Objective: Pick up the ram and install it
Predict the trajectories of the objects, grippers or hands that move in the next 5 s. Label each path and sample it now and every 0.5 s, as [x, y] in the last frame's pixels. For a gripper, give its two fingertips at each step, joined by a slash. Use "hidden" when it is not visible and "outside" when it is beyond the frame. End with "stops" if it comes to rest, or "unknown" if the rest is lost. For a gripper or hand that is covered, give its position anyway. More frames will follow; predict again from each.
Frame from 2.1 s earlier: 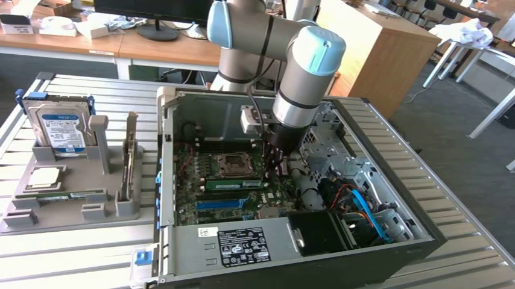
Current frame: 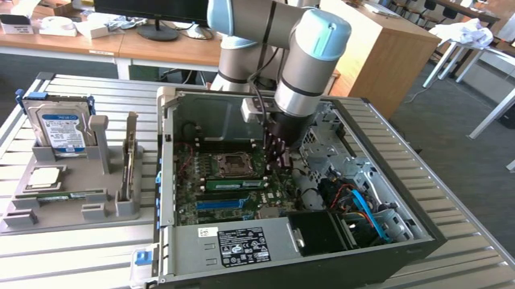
gripper: [266, 175]/[266, 175] [261, 175]/[261, 175] [254, 175]/[254, 175] [248, 175]/[248, 175] [242, 176]/[242, 176] [236, 176]/[236, 176] [227, 176]/[227, 176] [224, 176]/[224, 177] stops

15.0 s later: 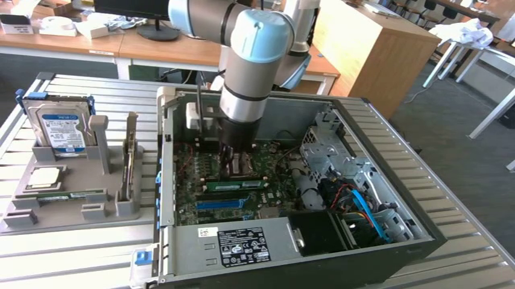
gripper: [223, 181]/[223, 181] [224, 176]/[224, 176] [225, 170]/[225, 170] [226, 164]/[226, 164] [228, 157]/[228, 157] [229, 151]/[229, 151] [230, 146]/[230, 146] [231, 141]/[231, 142] [232, 139]/[232, 139] [232, 139]/[232, 139] [236, 139]/[236, 139]

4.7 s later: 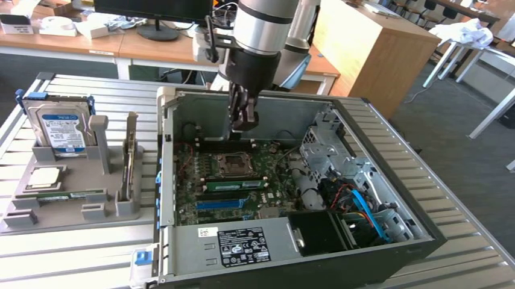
gripper: [233, 139]/[233, 139] [239, 139]/[239, 139] [244, 139]/[244, 139] [248, 139]/[248, 139] [252, 139]/[252, 139] stops

